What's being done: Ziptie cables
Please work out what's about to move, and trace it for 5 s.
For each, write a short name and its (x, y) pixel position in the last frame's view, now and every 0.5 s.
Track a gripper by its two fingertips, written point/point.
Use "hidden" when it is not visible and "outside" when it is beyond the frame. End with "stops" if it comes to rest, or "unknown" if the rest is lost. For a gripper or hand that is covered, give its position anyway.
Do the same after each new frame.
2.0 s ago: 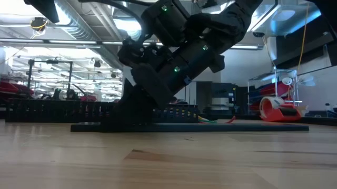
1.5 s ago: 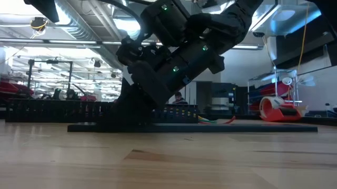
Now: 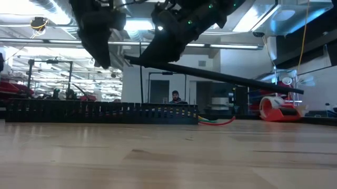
long black duct cover: (213, 76) (218, 76) (222, 78) (226, 80) (236, 79) (236, 79) (247, 81) (259, 89) (266, 102) (273, 115) (271, 122)
black slotted cable duct: (102, 112) (102, 112) (102, 112) (101, 112) (96, 110) (88, 112) stops
bundle of coloured cables: (125, 114) (125, 114) (125, 114) (125, 114) (123, 113) (113, 115) stops
robot's left gripper: (106, 69)/(108, 67) (109, 93)/(109, 93) (115, 95)/(115, 94) (119, 98)/(117, 96) (96, 109)/(96, 109) (95, 103)/(91, 102) (114, 58)/(110, 52) (143, 42)/(142, 34) (157, 60)/(156, 52) (155, 65)/(157, 59) (155, 66)/(157, 60)
robot's right gripper: (140, 59)/(144, 65) (142, 61)/(148, 68) (146, 66)/(151, 72) (154, 73)/(157, 78) (162, 79)/(165, 84) (165, 80)/(166, 85) (181, 83)/(179, 87) (195, 100)/(192, 103) (198, 97)/(194, 100) (215, 108)/(209, 111) (208, 121)/(207, 122)

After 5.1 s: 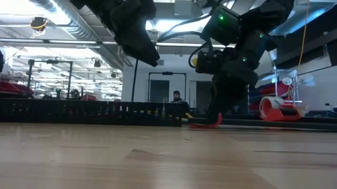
black zip tie: (135, 79) (135, 79) (135, 79) (135, 79) (135, 79) (135, 79) (135, 79) (135, 79) (136, 85) (139, 90) (142, 92)
robot's left gripper: (156, 65)/(158, 59) (156, 65)/(157, 61) (155, 66)/(157, 60) (155, 66)/(158, 60) (155, 66)/(158, 59) (155, 66)/(158, 60) (155, 66)/(159, 60) (155, 67)/(159, 60) (165, 81)/(167, 75) (162, 109)/(162, 107) (169, 116)/(169, 115)
robot's right gripper: (209, 122)/(207, 122) (212, 121)/(210, 125) (215, 94)/(210, 101) (207, 104)/(205, 108) (203, 129)/(202, 128) (206, 134)/(204, 130) (208, 135)/(205, 132) (210, 137)/(205, 132) (207, 134)/(204, 131) (206, 133)/(203, 130) (204, 130)/(201, 128)

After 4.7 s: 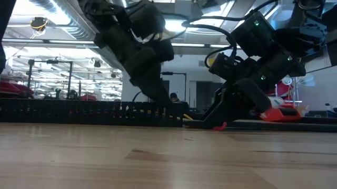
long black duct cover: (271, 125) (273, 113) (269, 107) (262, 104) (255, 101) (256, 109) (255, 114) (252, 114) (252, 114) (243, 108) (240, 106)
black slotted cable duct: (86, 113) (87, 113) (87, 113) (87, 113) (87, 113) (87, 113) (86, 113) (82, 113) (81, 113) (72, 112) (70, 112)
black zip tie: (79, 92) (79, 92) (80, 92) (81, 92) (82, 92) (82, 92) (83, 92) (85, 92) (87, 93) stops
robot's left gripper: (169, 108)/(169, 106) (169, 115)/(169, 115) (172, 114)/(172, 113) (172, 114)/(172, 113) (170, 115)/(171, 114) (170, 115)/(171, 114) (171, 115)/(170, 115) (169, 96)/(167, 93) (169, 102)/(171, 100) (152, 108)/(154, 109) (143, 79)/(141, 78)
robot's right gripper: (206, 133)/(204, 130) (205, 123)/(202, 121) (200, 99)/(198, 100) (190, 109)/(188, 107) (183, 98)/(182, 96) (188, 108)/(187, 108) (184, 110)/(183, 110) (182, 111)/(182, 110) (181, 111)/(182, 110) (168, 102)/(171, 102) (161, 103)/(164, 103)

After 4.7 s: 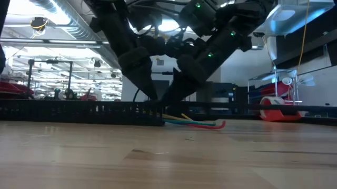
long black duct cover: (240, 106) (240, 106) (240, 106) (241, 107) (239, 107) (236, 109) (239, 112) (237, 112) (233, 109) (233, 109) (231, 112)
black zip tie: (140, 88) (141, 85) (142, 83) (142, 81) (138, 79) (134, 78) (135, 77) (135, 75) (135, 75) (135, 75) (133, 73)
black zip tie: (88, 94) (89, 94) (89, 93) (90, 93) (88, 92) hidden (75, 89) (76, 87) (75, 87) (76, 90) (75, 86)
robot's left gripper: (154, 99)/(155, 99) (125, 83)/(118, 79) (127, 105)/(118, 104) (133, 102)/(126, 103) (135, 114)/(130, 114) (135, 116)/(130, 116) (135, 115)/(129, 116) (140, 111)/(133, 113) (140, 111)/(133, 112) (140, 110)/(134, 110) (137, 103)/(131, 103)
robot's right gripper: (160, 104)/(164, 104) (163, 105)/(166, 105) (163, 105)/(167, 106) (163, 105)/(167, 106) (161, 104)/(166, 105) (153, 106)/(157, 105) (158, 107)/(162, 104) (157, 107)/(157, 104) (149, 110)/(152, 109) stops

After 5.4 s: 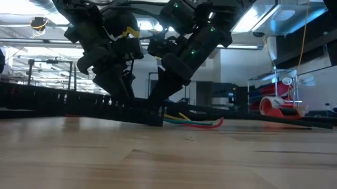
long black duct cover: (230, 113) (230, 113) (230, 113) (230, 113) (230, 113) (230, 112) (226, 106) stops
black slotted cable duct: (67, 103) (67, 103) (67, 103) (67, 103) (66, 107) (66, 108) (66, 112) stops
black zip tie: (75, 82) (75, 82) (75, 82) (75, 82) (74, 85) (73, 85) (71, 88) stops
robot's left gripper: (135, 105)/(129, 104) (134, 105)/(129, 104) (134, 105)/(129, 104) (134, 106)/(129, 105) (135, 105)/(130, 104) (135, 79)/(131, 76) (134, 107)/(132, 107) (108, 119)/(103, 121) (119, 72)/(115, 67) (118, 85)/(112, 81) (119, 81)/(116, 75)
robot's right gripper: (148, 109)/(151, 109) (147, 108)/(150, 107) (147, 108)/(150, 107) (146, 108)/(150, 107) (146, 108)/(149, 107) (145, 107)/(149, 107) (143, 106)/(146, 105) (131, 91)/(137, 94) (128, 79)/(135, 84) (133, 79)/(140, 85) (134, 75)/(142, 81)

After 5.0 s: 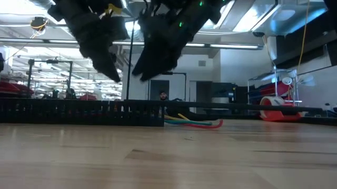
long black duct cover: (223, 106) (223, 106) (223, 106) (223, 106) (223, 106) (223, 106) (222, 106) (221, 106) (217, 104) (210, 104) (207, 104)
bundle of coloured cables: (106, 115) (106, 115) (106, 115) (106, 115) (106, 115) (106, 115) (106, 115) (105, 116) (101, 116) (98, 116) (97, 116)
black zip tie: (129, 72) (129, 73) (130, 73) (129, 73) (129, 73) (129, 72) (129, 72) (126, 73) (116, 74) (106, 78) (100, 83)
black zip tie: (69, 90) (69, 90) (69, 90) (69, 90) (69, 90) (69, 90) (69, 90) (69, 90) hidden hidden (60, 91)
robot's left gripper: (119, 81)/(116, 75) (129, 67)/(128, 59) (120, 73)/(117, 55) (116, 95)/(107, 88) (122, 106)/(112, 103) (126, 109)/(120, 107) (123, 112)/(117, 110) (123, 111)/(117, 110) (121, 113)/(114, 112) (119, 115)/(110, 115) (114, 110)/(102, 108)
robot's right gripper: (134, 75)/(142, 81) (135, 48)/(144, 57) (136, 50)/(145, 58) (140, 69)/(148, 78) (135, 79)/(144, 87) (133, 80)/(142, 88) (137, 96)/(144, 99) (135, 104)/(141, 106) (123, 105)/(130, 108) (108, 103)/(116, 105) (108, 107)/(116, 109)

